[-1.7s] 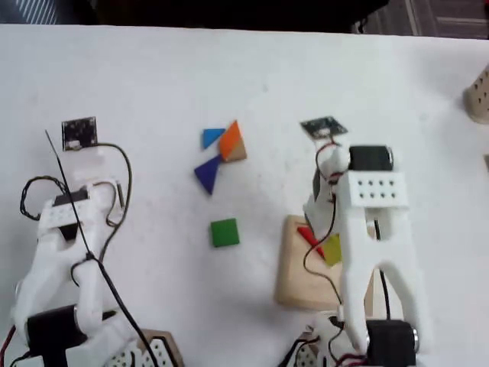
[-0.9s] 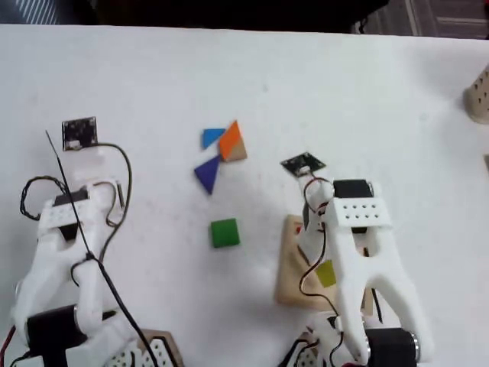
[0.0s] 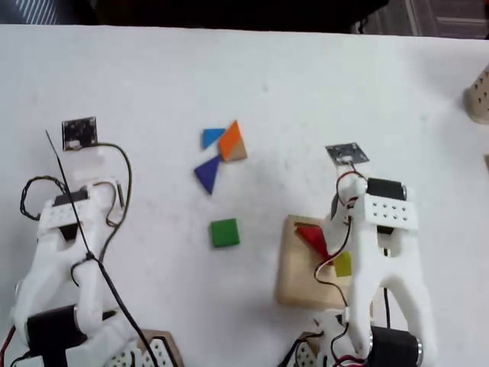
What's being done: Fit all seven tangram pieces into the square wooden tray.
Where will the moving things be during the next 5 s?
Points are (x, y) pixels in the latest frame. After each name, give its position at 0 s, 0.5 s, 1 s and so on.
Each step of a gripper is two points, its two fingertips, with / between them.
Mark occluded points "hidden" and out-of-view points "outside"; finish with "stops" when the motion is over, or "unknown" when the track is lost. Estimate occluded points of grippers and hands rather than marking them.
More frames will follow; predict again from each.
yellow triangle: (355, 266) (360, 272) (361, 273) (361, 273) (357, 276) (352, 278) (350, 278) (354, 277) (357, 276) stops
right gripper: (332, 254)/(349, 249) (329, 254)/(348, 249) (353, 245)/(370, 243) (374, 255)/(387, 256) (377, 279)/(388, 281) (375, 289)/(385, 291) (360, 299)/(372, 297) (342, 299)/(355, 293) (339, 293)/(352, 287) (337, 279)/(350, 273) (355, 264)/(368, 261)

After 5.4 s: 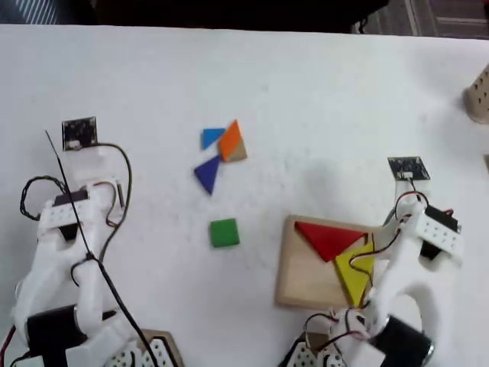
yellow triangle: (358, 274) (345, 268) (345, 268) (348, 266) (354, 260) stops
red triangle: (329, 238) (319, 239) (319, 239) (321, 238) (326, 236) stops
left gripper: (98, 208)/(112, 206) (98, 208)/(112, 206) (98, 208)/(112, 206) (98, 208)/(112, 206) (98, 208)/(112, 206) (110, 196)/(130, 194) (156, 171)/(182, 173) (194, 152)/(223, 155) (213, 140)/(246, 138) (209, 133)/(239, 130) (179, 127)/(199, 127)
right gripper: (374, 253)/(386, 252) (358, 247)/(370, 246) (334, 277)/(347, 273) (328, 294)/(341, 288) (337, 287)/(350, 282) (345, 274)/(359, 271) (350, 267)/(364, 265) (349, 267)/(362, 265) stops

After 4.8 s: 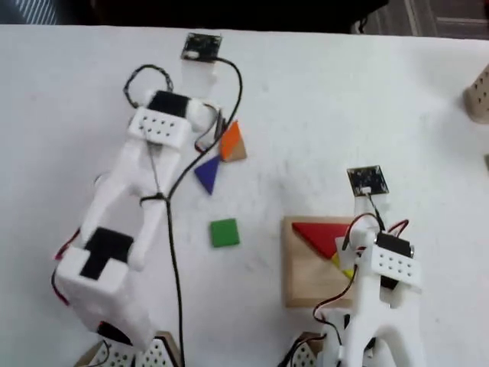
orange parallelogram: (230, 140) (230, 140) (230, 140) hidden hidden (202, 175) (199, 177) (197, 178) (196, 179) (198, 179) (202, 176)
dark purple triangle: (209, 173) (209, 173) (209, 173) hidden hidden (192, 189) (191, 190) (190, 191) (189, 192) stops
small blue triangle: hidden (211, 136) (211, 136) hidden hidden hidden hidden hidden (196, 135) hidden hidden
small tan triangle: (238, 153) (238, 153) (238, 153) hidden hidden (227, 176) (229, 178) stops
left gripper: (196, 131)/(217, 133) (154, 121)/(173, 118) (191, 140)/(207, 145) (218, 153)/(231, 157) (217, 159)/(231, 165) (207, 162)/(224, 167) (197, 164)/(222, 168) (189, 166)/(217, 170) (184, 169)/(211, 172) (189, 169)/(211, 174) (195, 165)/(216, 171)

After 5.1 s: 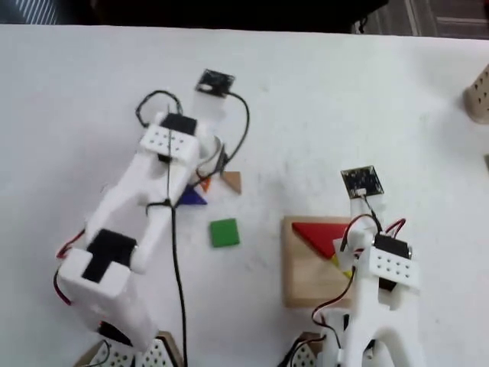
yellow triangle: (355, 258) (355, 258) (355, 258) (355, 258) (355, 258) (355, 258) (350, 254) (326, 239) (311, 236) stops
red triangle: (328, 236) (328, 236) (328, 236) (328, 236) (328, 236) (328, 236) (322, 233) (296, 223) (280, 219) stops
square wooden tray: (329, 262) (329, 262) (329, 262) (329, 262) (329, 262) (329, 262) (325, 260) (303, 249) (289, 244) stops
orange parallelogram: (202, 175) hidden hidden (299, 278) (299, 278) (299, 278) (296, 277) (279, 271) (264, 266) (263, 268) (263, 270)
left gripper: (196, 164)/(217, 171) (245, 215)/(262, 225) (285, 259)/(299, 273) (284, 268)/(300, 286) (254, 243)/(273, 259) (204, 211)/(224, 219) (194, 209)/(212, 215) (189, 206)/(207, 211) (166, 189)/(185, 192) (149, 181)/(168, 180) (143, 178)/(161, 176)
right gripper: (345, 268)/(358, 266) (381, 273)/(394, 273) (411, 278)/(424, 279) (412, 282)/(425, 283) (395, 286)/(408, 287) (377, 297)/(389, 296) (363, 305)/(375, 302) (344, 291)/(356, 286) (325, 290)/(337, 283) (302, 296)/(309, 285) (289, 300)/(295, 289)

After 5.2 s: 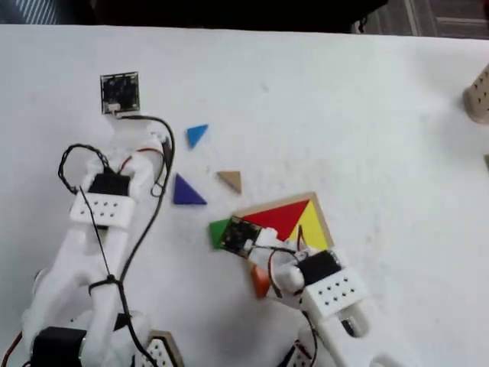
yellow triangle: (311, 236) (311, 236) (311, 236) (316, 228) stops
red triangle: (280, 219) (280, 219) (280, 219) (293, 203) (298, 196) stops
square wooden tray: (289, 244) (289, 244) (289, 244) (292, 228) (293, 221) stops
orange parallelogram: (263, 270) (265, 265) (265, 262) (267, 235) (268, 225) (268, 225) (268, 225) hidden hidden hidden (262, 226)
left gripper: (143, 178)/(161, 176) (143, 178)/(161, 176) (143, 178)/(161, 176) (143, 179)/(162, 177) (178, 199)/(197, 201) (223, 221)/(241, 228) (251, 227)/(268, 236) (267, 241)/(283, 255) (258, 234)/(274, 246) (246, 221)/(264, 230) (243, 220)/(261, 228)
right gripper: (287, 300)/(293, 290) (287, 312)/(289, 300) (275, 304)/(275, 293) (284, 286)/(289, 275) (316, 272)/(327, 265) (334, 268)/(348, 264) stops

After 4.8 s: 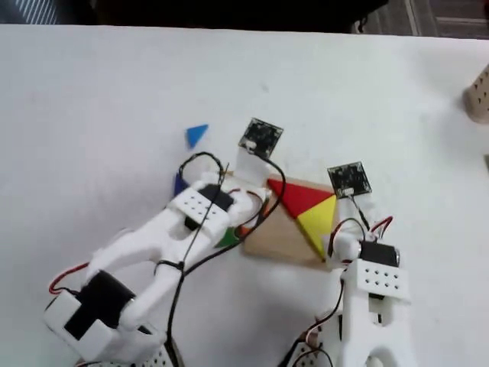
yellow triangle: (319, 225) (320, 225) (325, 226) (329, 226) (329, 225) (330, 224) stops
red triangle: (298, 196) (300, 197) (303, 200) (307, 200) stops
square wooden tray: (293, 221) (295, 222) (300, 223) (306, 225) stops
orange parallelogram: (255, 219) (268, 230) (274, 233) (280, 238) (285, 242) (290, 247) (293, 250) (293, 250) hidden hidden hidden
left gripper: (239, 213)/(258, 221) (247, 224)/(264, 233) (251, 227)/(267, 237) (257, 232)/(273, 243) (265, 243)/(281, 255) (273, 252)/(288, 264) (277, 253)/(291, 265) (278, 252)/(293, 264) (282, 249)/(298, 261) (285, 248)/(300, 260) (283, 245)/(298, 257)
right gripper: (335, 268)/(348, 265) (335, 268)/(348, 265) (335, 268)/(348, 265) (335, 268)/(348, 265) (335, 268)/(349, 265) (338, 266)/(351, 263) (340, 264)/(353, 260) (342, 263)/(355, 259) stops

